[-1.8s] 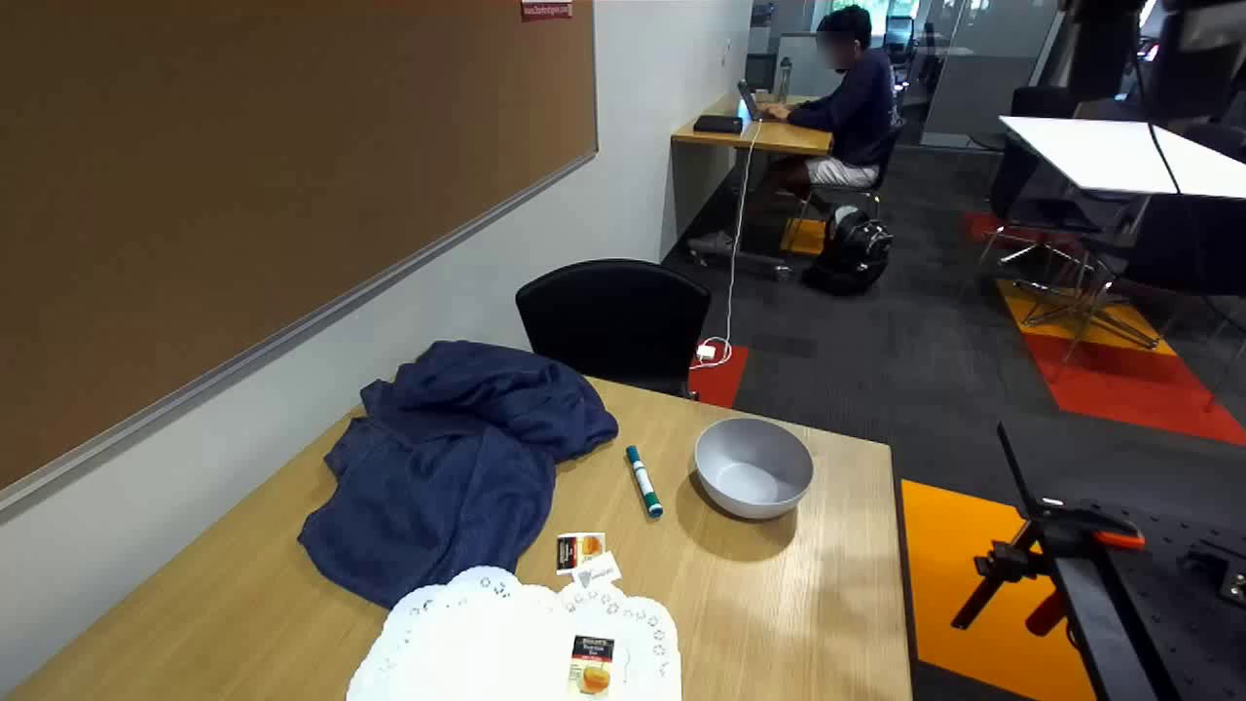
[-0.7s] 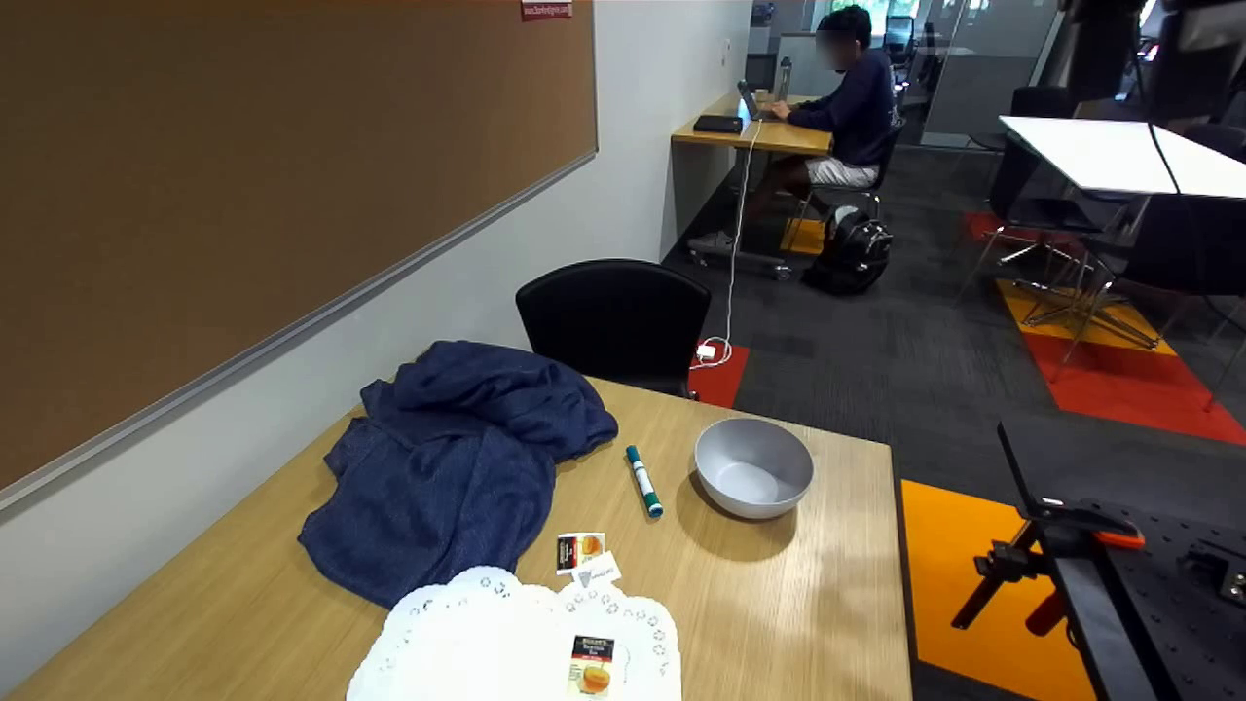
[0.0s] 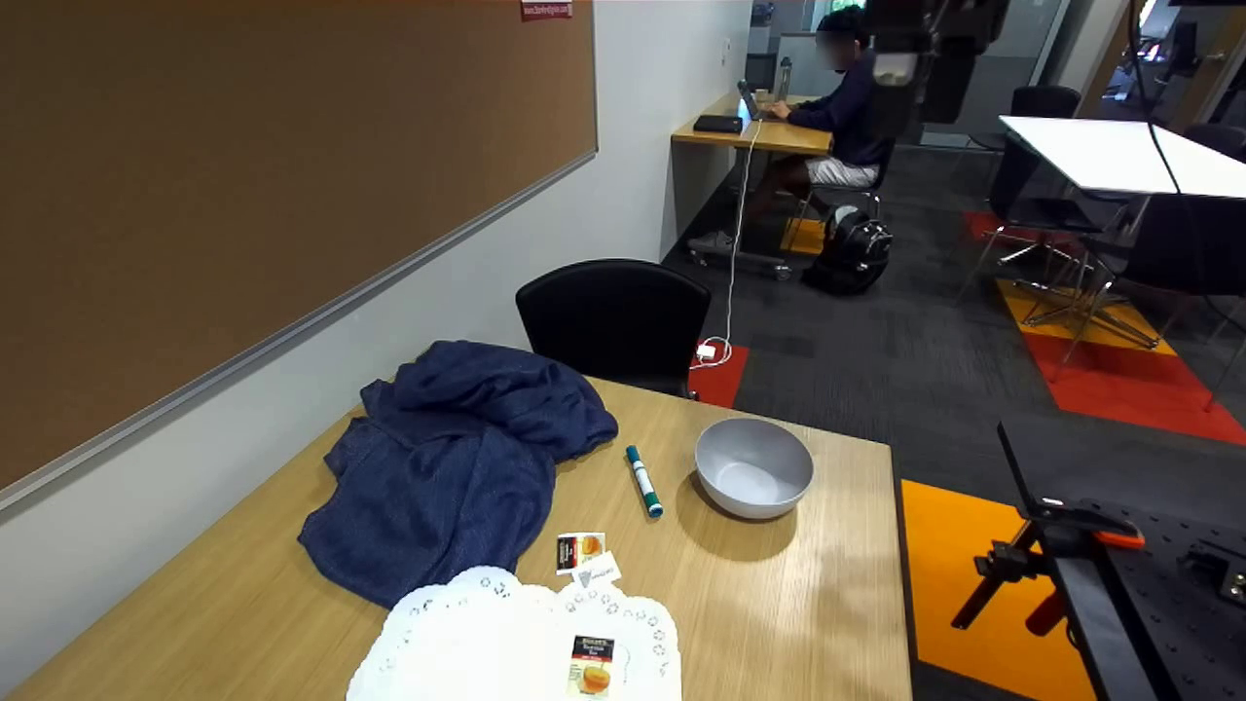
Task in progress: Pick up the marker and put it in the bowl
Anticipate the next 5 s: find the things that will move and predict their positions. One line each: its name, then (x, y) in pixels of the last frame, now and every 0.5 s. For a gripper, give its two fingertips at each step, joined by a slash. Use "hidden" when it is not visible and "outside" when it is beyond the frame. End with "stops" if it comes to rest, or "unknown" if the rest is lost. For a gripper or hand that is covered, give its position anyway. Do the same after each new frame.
gripper: (927, 121)/(881, 131) (801, 230)/(726, 240) (761, 315)/(687, 330) (760, 372)/(691, 389) (759, 381)/(689, 399) (749, 392)/(682, 410) (710, 421)/(648, 441) (688, 438)/(630, 453) (679, 457)/(624, 468) (677, 471)/(623, 483) (678, 483)/(630, 495)

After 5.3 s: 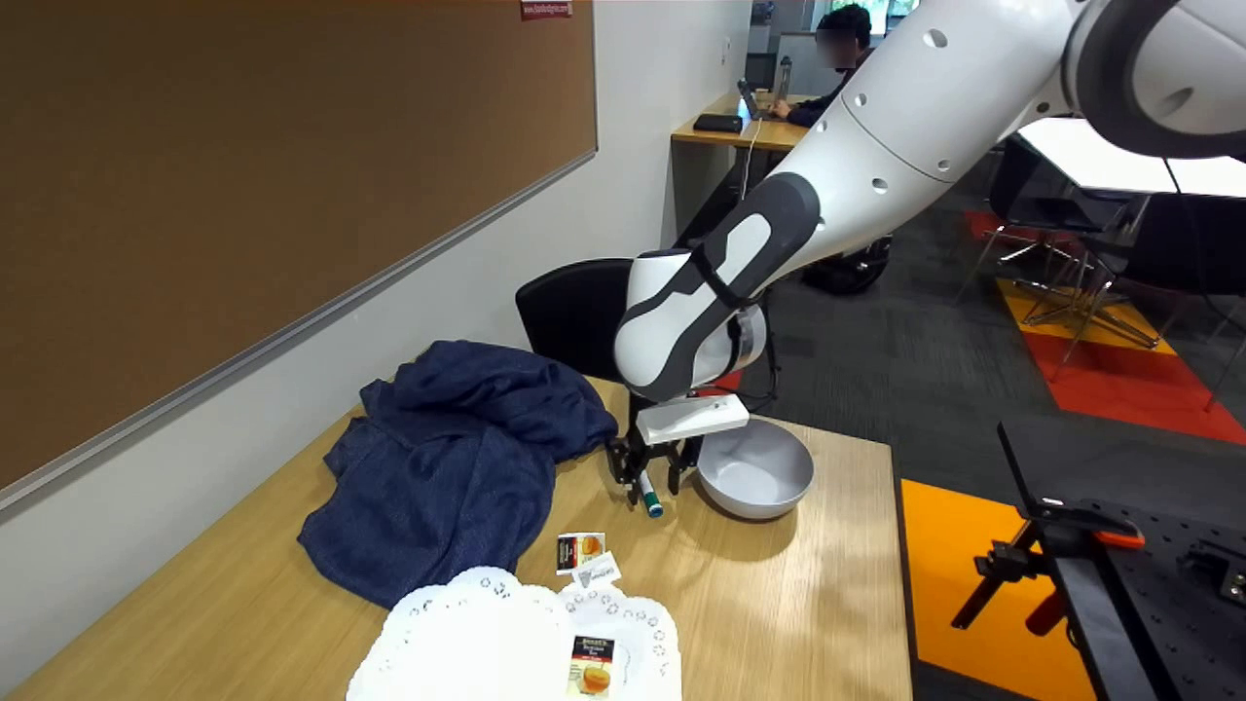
green marker: (644, 481) (644, 481) (648, 481) (637, 472) (661, 445) (712, 424) (753, 421) (753, 450) (750, 473) stops
gripper: (672, 490)/(635, 500) (670, 491)/(634, 500) (655, 495)/(643, 498) (641, 484)/(629, 487) (664, 456)/(651, 457) (716, 438)/(701, 437) (759, 438)/(744, 437) (765, 441)/(744, 440) (775, 435)/(718, 430) (786, 413)/(718, 402) (800, 405)/(730, 392)

